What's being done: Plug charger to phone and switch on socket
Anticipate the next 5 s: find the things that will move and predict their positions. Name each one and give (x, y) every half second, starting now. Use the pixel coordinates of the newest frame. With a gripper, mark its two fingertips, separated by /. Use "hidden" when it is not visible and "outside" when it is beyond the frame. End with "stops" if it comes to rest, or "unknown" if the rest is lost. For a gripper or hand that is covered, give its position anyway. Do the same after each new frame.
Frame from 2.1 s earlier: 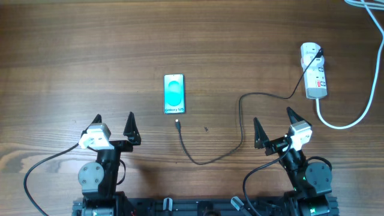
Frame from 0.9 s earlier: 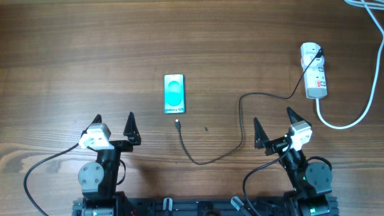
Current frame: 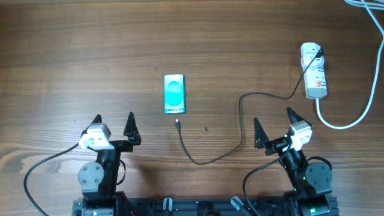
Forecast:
robot's left gripper: (100, 115)/(131, 113) (100, 115)/(131, 113) (100, 115)/(130, 113) (94, 111)/(127, 110) (107, 74)/(140, 61) (150, 79)/(180, 72) (166, 95)/(193, 90) (162, 108)/(188, 103) (156, 97)/(183, 93) (165, 89)/(192, 88) (163, 95)/(190, 93)

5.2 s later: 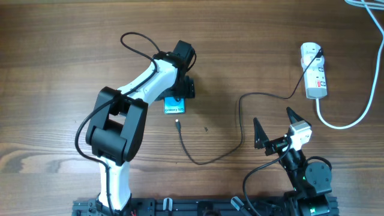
blue-screen smartphone: (174, 94) (174, 94) (172, 98) (171, 105) (172, 107) (174, 109) (182, 105) (190, 104) (194, 107) (199, 110) (199, 109)
robot's left gripper: (164, 97)/(187, 96) (162, 116)/(185, 115) (162, 96)/(185, 95) (162, 111)/(181, 110) (160, 108)/(186, 106) (165, 105)/(183, 102) (173, 108)/(186, 99) (193, 109)/(203, 99) stops
robot's right gripper: (255, 118)/(286, 108) (255, 118)/(286, 108) (255, 118)/(286, 108) (255, 118)/(286, 108) (255, 118)/(286, 108) (259, 112)/(291, 100) (244, 94)/(271, 91) (205, 113)/(224, 113) (187, 117)/(210, 114) (188, 115)/(213, 113) (197, 121)/(211, 122)

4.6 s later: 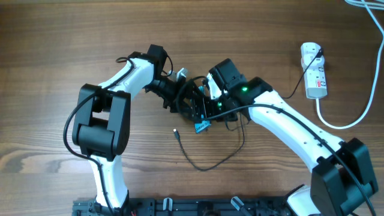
blue-screen smartphone: (199, 110) (200, 107) (202, 101) (198, 71) (190, 48) (187, 49) (188, 53) (175, 78) (160, 83) (144, 80) (134, 80)
black charging cable: (242, 122) (242, 122) (242, 122) (242, 122) (242, 122) (242, 122) (242, 122) (242, 122) (242, 122) (247, 121) (252, 121)
robot's left gripper: (195, 109)/(205, 100) (195, 109)/(205, 100) (199, 107)/(210, 95) (192, 75)/(191, 64) (188, 38)/(187, 41) (191, 50)/(189, 50) (191, 52)/(191, 52) (173, 80)/(173, 80) (173, 88)/(173, 88) (136, 79)/(137, 79) (136, 79)/(137, 79)
robot's right gripper: (190, 117)/(214, 116) (200, 121)/(207, 121) (204, 122)/(205, 122) (207, 84)/(208, 84) (191, 69)/(191, 69) (189, 77)/(189, 76) (190, 79)/(190, 79) (191, 87)/(206, 90) (192, 115)/(206, 115) (186, 163)/(194, 159) (222, 137)/(225, 136)

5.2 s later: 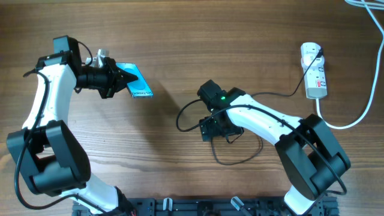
blue-screen smartphone: (134, 80) (134, 81) (134, 81) (134, 81) (135, 79) (137, 75) (161, 69) (180, 69) stops
black charging cable: (254, 121) (254, 121) (254, 121) (254, 121) (253, 121) (250, 121) (241, 120) (241, 119) (240, 117) stops
robot's left gripper: (136, 79)/(137, 79) (137, 80)/(137, 80) (137, 80)/(137, 80) (137, 80)/(137, 80) (137, 80)/(137, 80) (139, 75)/(139, 75) (166, 67)/(166, 67) (178, 68)/(178, 68) (188, 68)/(188, 68) stops
robot's right gripper: (208, 136)/(230, 132) (200, 125)/(224, 119) (212, 125)/(216, 125) (211, 124)/(215, 124) (212, 127)/(217, 127) (205, 131)/(205, 130) (181, 126)/(182, 126) (185, 120)/(185, 120) (185, 114)/(185, 114) (185, 109)/(185, 109) (184, 109)/(184, 109)

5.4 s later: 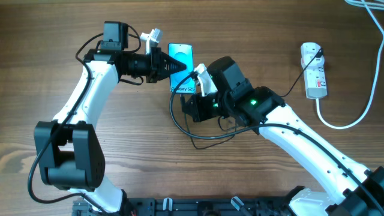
blue-screen smartphone: (181, 68) (181, 67) (175, 67) (175, 66) (186, 79) (179, 100) stops
robot's left gripper: (185, 67)/(185, 67) (184, 67)/(184, 66) (179, 67)/(179, 67) (178, 64)/(178, 64) (189, 77)/(189, 77) (180, 99)/(180, 99) (180, 98)/(180, 98) (176, 94)/(180, 94) (175, 96)/(180, 95) (175, 103)/(180, 101) (175, 104)/(185, 99)
robot's right gripper: (184, 108)/(184, 108) (185, 106)/(185, 106) (179, 102)/(179, 102) (177, 99)/(177, 99) (192, 78)/(215, 81) (215, 90)/(241, 92) stops

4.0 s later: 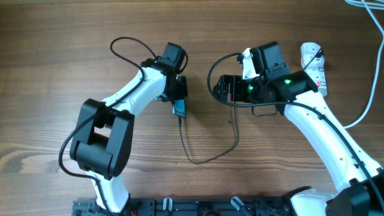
robot's left gripper: (175, 96)/(180, 95) (175, 103)/(180, 101) (175, 104)/(185, 99) (174, 104)/(187, 99) (171, 104)/(183, 98) (131, 91)/(131, 91) (128, 97)/(138, 76) stops
robot's right gripper: (215, 90)/(241, 92) (215, 90)/(241, 92) (215, 90)/(241, 92) (215, 90)/(242, 92) (215, 90)/(242, 92) (214, 86)/(241, 88) (298, 34)/(325, 57) (342, 85)/(363, 107) (328, 74)/(345, 95) (322, 69)/(339, 89) (309, 73)/(328, 93)

